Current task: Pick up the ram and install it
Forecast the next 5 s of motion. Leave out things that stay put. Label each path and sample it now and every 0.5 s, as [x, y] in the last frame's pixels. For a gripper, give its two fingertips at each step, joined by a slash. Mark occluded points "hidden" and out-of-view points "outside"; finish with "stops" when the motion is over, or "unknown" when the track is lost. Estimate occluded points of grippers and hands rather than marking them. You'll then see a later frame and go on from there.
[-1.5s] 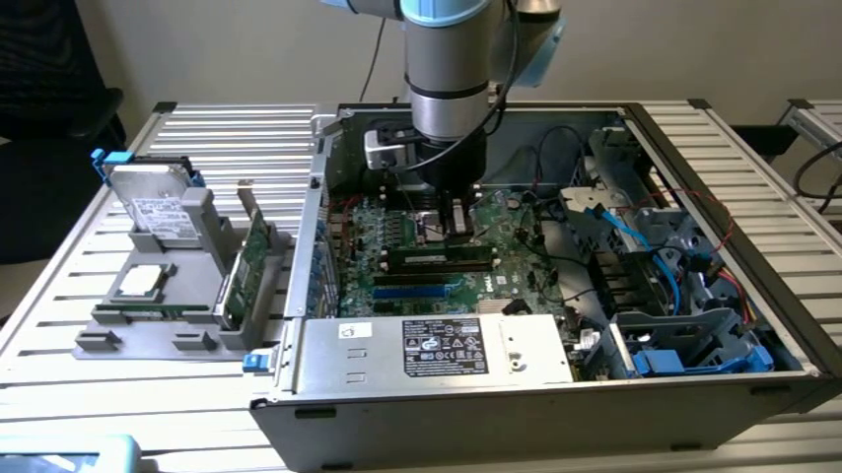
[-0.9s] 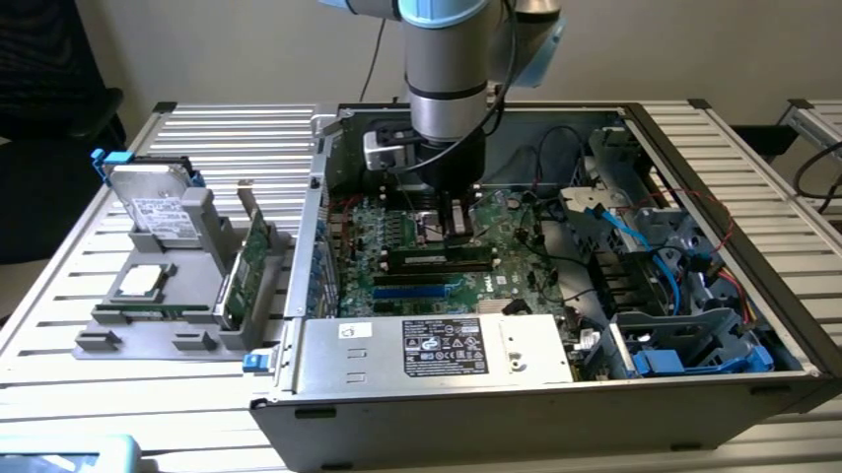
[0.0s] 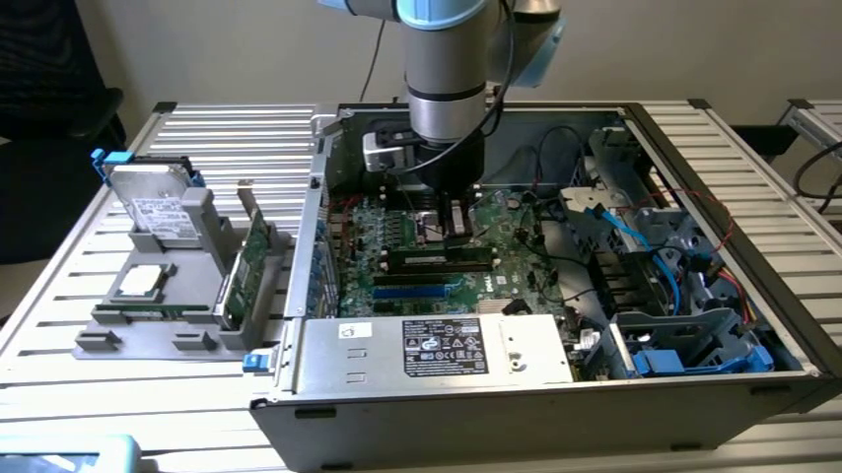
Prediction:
gripper: [452, 255]/[452, 257] [452, 255]/[452, 257] [451, 255]/[452, 258] [451, 251]/[453, 260] [455, 244]/[457, 253] [459, 237]/[461, 246] [461, 236]/[464, 245] [462, 236]/[464, 245] [461, 236]/[464, 245] [463, 239]/[463, 241] [470, 240]/[470, 240]

